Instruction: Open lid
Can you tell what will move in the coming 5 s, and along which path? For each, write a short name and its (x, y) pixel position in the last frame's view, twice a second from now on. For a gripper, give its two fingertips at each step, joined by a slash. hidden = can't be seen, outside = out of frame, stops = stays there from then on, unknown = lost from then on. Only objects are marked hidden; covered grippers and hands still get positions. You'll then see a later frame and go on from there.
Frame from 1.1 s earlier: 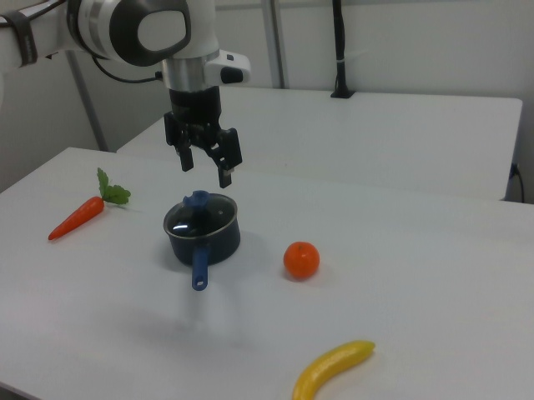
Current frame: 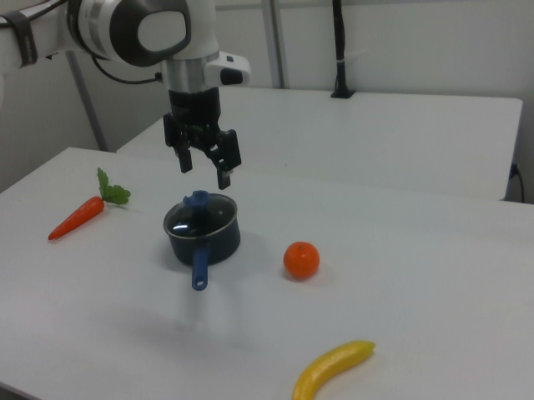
glass lid with blue knob: (200, 215) (200, 215) (200, 215) (200, 215) (200, 215) (200, 215) (200, 215) (199, 214) (200, 213) (210, 206) (236, 220)
gripper: (224, 187)/(190, 172) (221, 192)/(189, 176) (222, 190)/(200, 173) (218, 194)/(197, 177) (214, 199)/(194, 183) (214, 204)/(193, 189) (208, 205)/(186, 191) (203, 207)/(188, 198) (203, 207)/(188, 199) (214, 198)/(198, 188) (237, 204)/(220, 194)

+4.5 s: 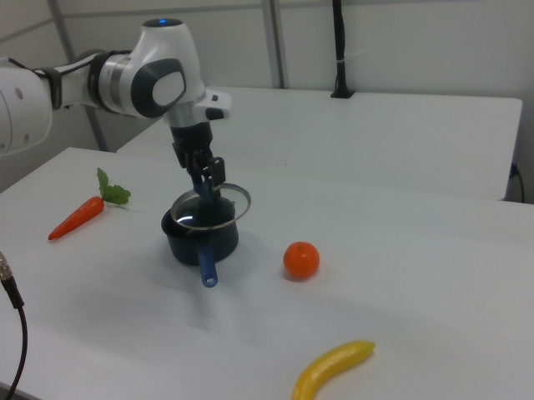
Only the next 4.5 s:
glass lid with blue knob: (210, 206) (236, 220) (263, 235) (270, 270) (276, 301) (273, 309) (273, 312) (273, 315) stops
gripper: (215, 197)/(199, 188) (238, 205)/(221, 195) (273, 224)/(252, 213) (282, 266)/(262, 254) (286, 292)/(266, 279) (282, 300)/(262, 287) (281, 306)/(261, 294) (280, 307)/(260, 296) (285, 308)/(257, 292) (287, 272)/(255, 254)

